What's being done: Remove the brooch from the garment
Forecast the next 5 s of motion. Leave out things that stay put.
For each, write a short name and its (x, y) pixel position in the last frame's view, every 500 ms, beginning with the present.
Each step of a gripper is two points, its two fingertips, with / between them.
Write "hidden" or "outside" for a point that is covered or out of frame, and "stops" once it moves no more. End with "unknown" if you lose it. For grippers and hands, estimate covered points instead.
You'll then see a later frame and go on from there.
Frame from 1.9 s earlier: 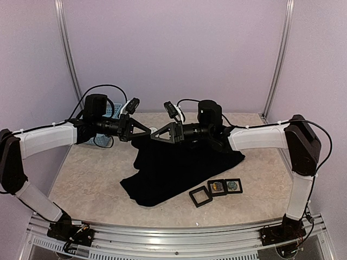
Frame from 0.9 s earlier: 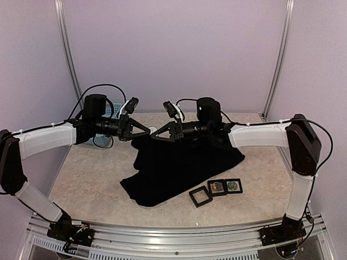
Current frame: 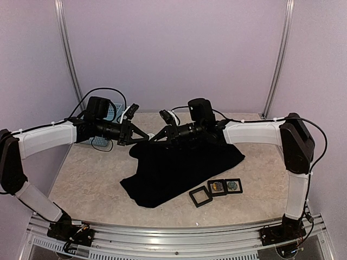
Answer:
round brooch: (151, 138) (150, 139) (148, 136) (149, 136) (149, 135) (149, 135) (151, 137) (153, 133) (157, 134) (160, 136) (167, 139)
robot's left gripper: (149, 138)/(149, 138) (149, 140)/(150, 140) (146, 137)/(146, 137) (146, 136)/(146, 136) (146, 135)/(146, 135) (146, 135)/(146, 135) (133, 143)/(140, 140) (141, 154)/(151, 154) (151, 155)/(155, 155) (151, 150)/(151, 150) (139, 136)/(140, 136)
robot's right gripper: (152, 142)/(152, 143) (152, 143)/(152, 144) (150, 138)/(152, 141) (156, 123)/(159, 125) (154, 132)/(156, 133) (150, 135)/(151, 135) (153, 137)/(154, 137) (155, 133)/(156, 133) (159, 133)/(159, 133) (163, 133)/(163, 133) (168, 138)/(169, 138)

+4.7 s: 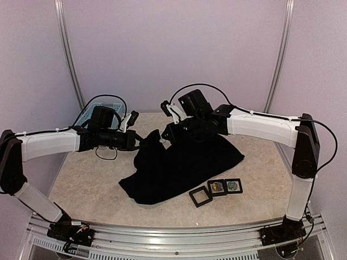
round brooch: (162, 138) (171, 139) (184, 132) (176, 123) (159, 130) (156, 133) (155, 132) (155, 131) (154, 128) (152, 124) (152, 123)
robot's left gripper: (147, 144)/(147, 144) (141, 130)/(141, 130) (125, 134)/(138, 129) (133, 121)/(137, 119) (149, 133)/(149, 130) (150, 134)/(150, 132) (152, 136)/(152, 135) (151, 134)/(151, 134) (148, 127)/(148, 126) stops
robot's right gripper: (164, 136)/(165, 135) (172, 139)/(173, 139) (191, 127)/(192, 127) (178, 121)/(178, 121) (161, 128)/(161, 128) (158, 132)/(158, 132) (158, 132)/(158, 132) (156, 127)/(160, 128) (158, 122)/(163, 122) (154, 128)/(158, 128) (151, 130)/(154, 129)

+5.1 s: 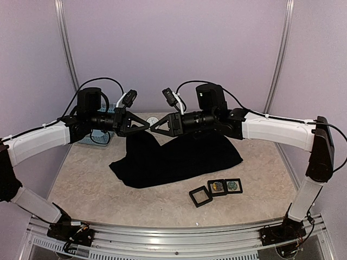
round brooch: (153, 123) (153, 124) (152, 124) (153, 128) (153, 128) (153, 127) (154, 128) (155, 129) (157, 129) (157, 129) (154, 129)
robot's right gripper: (151, 129)/(154, 129) (151, 127)/(153, 127) (151, 127)/(152, 127) (150, 132)/(151, 132) (151, 131)/(151, 132) (152, 130)/(153, 130) (154, 130)/(154, 131) (156, 131)/(156, 131) (158, 131)/(158, 132) (159, 130)/(161, 131) (164, 125)/(167, 127)

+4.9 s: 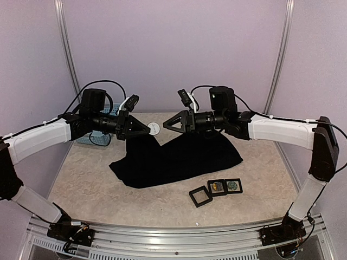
round brooch: (153, 129) (154, 128) (155, 130) (162, 133) (187, 167) hidden hidden hidden hidden (201, 194) (201, 194)
robot's left gripper: (149, 131)/(149, 130) (150, 130)/(150, 130) (151, 132)/(151, 132) (138, 131)/(144, 124) (101, 124)/(112, 115) (95, 127)/(107, 118) (93, 127)/(106, 118) (93, 128)/(105, 119) (92, 128)/(105, 119) (92, 130)/(104, 121) (86, 137)/(99, 128)
robot's right gripper: (164, 125)/(168, 126) (160, 127)/(161, 128) (158, 129)/(158, 129) (165, 132)/(165, 132) (189, 164)/(189, 164) (199, 181)/(199, 180) (202, 190)/(203, 189) (205, 190)/(205, 189) (206, 190)/(206, 189) (196, 195)/(203, 190) (181, 181)/(198, 171)

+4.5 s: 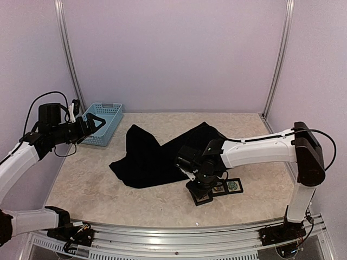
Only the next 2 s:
robot's left gripper: (92, 130)/(104, 121) (85, 138)/(99, 130) (62, 151)/(75, 141) (52, 146)/(69, 137) (60, 154)/(78, 147)
robot's right gripper: (195, 196)/(202, 189) (182, 178)/(199, 168) (223, 149)/(239, 148) (255, 140)/(272, 142) (261, 136)/(279, 139)

